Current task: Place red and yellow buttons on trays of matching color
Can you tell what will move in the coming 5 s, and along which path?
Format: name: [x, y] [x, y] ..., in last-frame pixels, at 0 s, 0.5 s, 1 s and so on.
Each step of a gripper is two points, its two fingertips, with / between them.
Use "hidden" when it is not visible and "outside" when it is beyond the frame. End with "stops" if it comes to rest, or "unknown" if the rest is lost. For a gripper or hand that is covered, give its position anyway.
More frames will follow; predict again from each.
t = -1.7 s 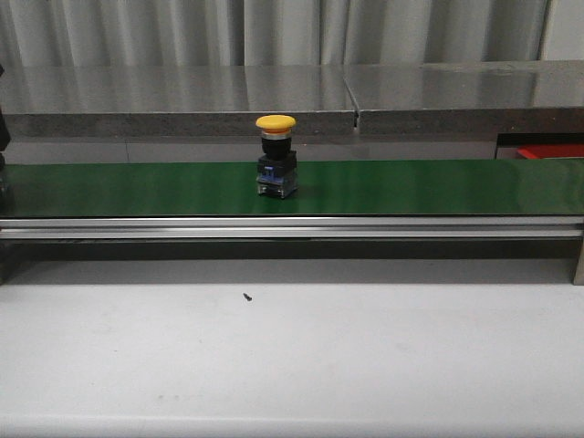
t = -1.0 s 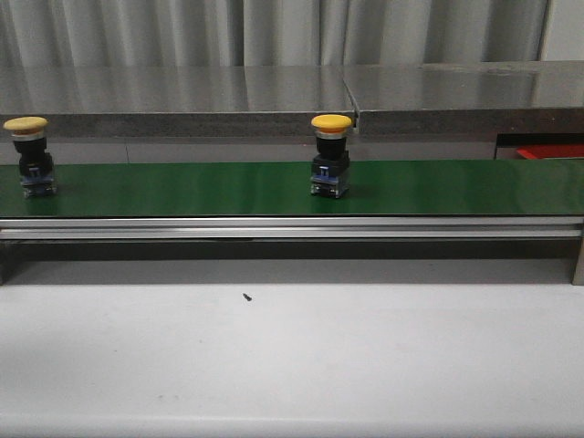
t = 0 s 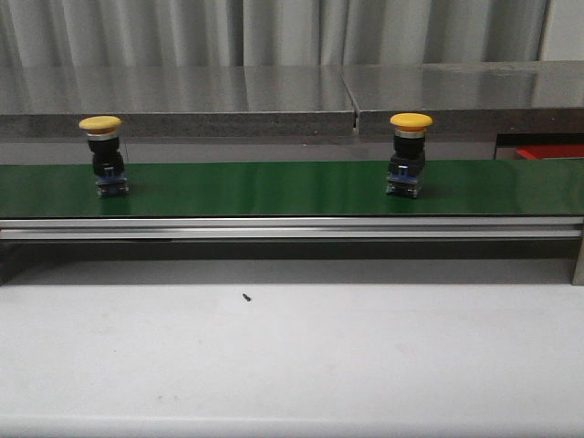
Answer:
yellow push button: [408, 155] [447, 155] [487, 155] [527, 155] hidden hidden hidden hidden hidden hidden hidden
yellow push button: [106, 157] [142, 157] [178, 156] [214, 156] [253, 155] [291, 155] [329, 154] [366, 154] [404, 154] [444, 153] [485, 153]
robot's right gripper: outside outside [495, 135]/[556, 130] [524, 154]/[557, 152] outside outside outside outside outside [581, 84]/outside [526, 133]/[573, 130]

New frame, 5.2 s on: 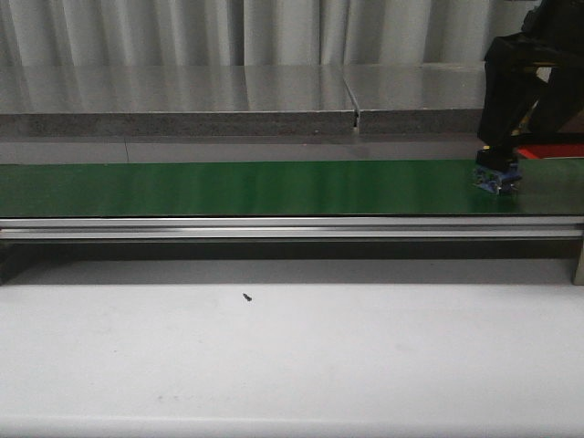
yellow push button: [501, 153] [530, 152] hidden hidden hidden hidden hidden hidden hidden hidden hidden
robot's right gripper: [507, 139]/[551, 136] [529, 143]/[559, 140] outside outside outside outside outside outside outside outside outside

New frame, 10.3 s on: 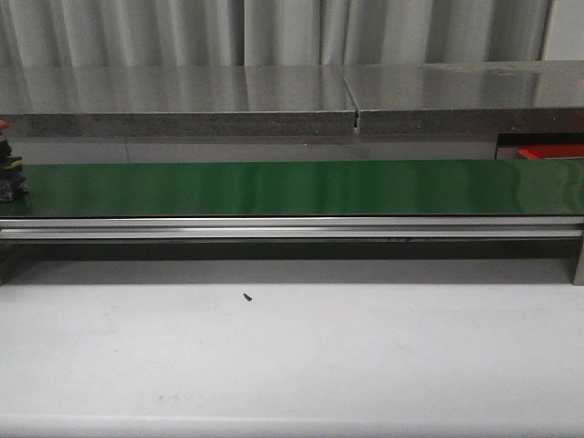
red push button: [5, 162] [30, 162] [64, 161] [100, 161] [139, 160] [179, 160] [216, 160] [252, 159] [290, 159] [326, 159] [365, 158]

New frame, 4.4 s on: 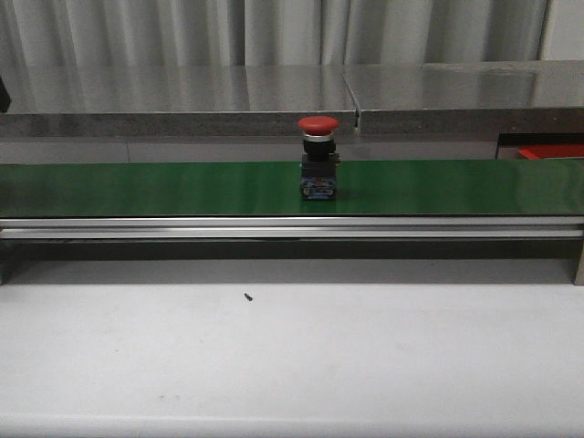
red push button: [318, 159] [357, 158] [395, 158] [434, 158] [472, 157] [511, 157] hidden hidden hidden hidden hidden
red push button: hidden hidden hidden [64, 160] [99, 159] [135, 159] [172, 158] [208, 158] [246, 158] [284, 157] [321, 157]
robot's right gripper: outside outside outside outside outside [534, 124]/outside [522, 148]/[554, 149] outside outside outside outside

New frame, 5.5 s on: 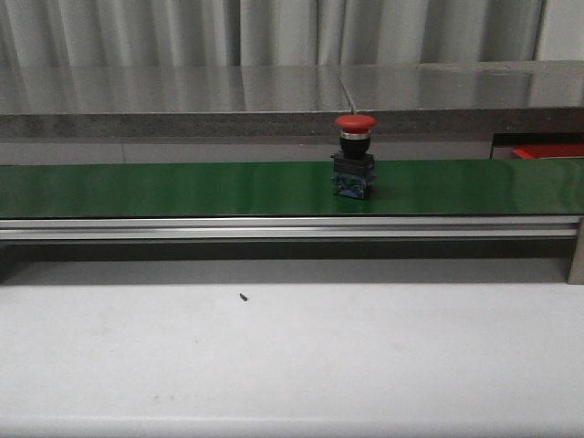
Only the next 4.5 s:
red push button: [354, 157] [393, 156] [434, 156] [475, 156] [514, 156] hidden hidden hidden hidden hidden
robot's right gripper: outside outside [534, 102]/outside [492, 110]/[541, 109] [509, 151]/[538, 147] [571, 62]/outside outside outside outside outside

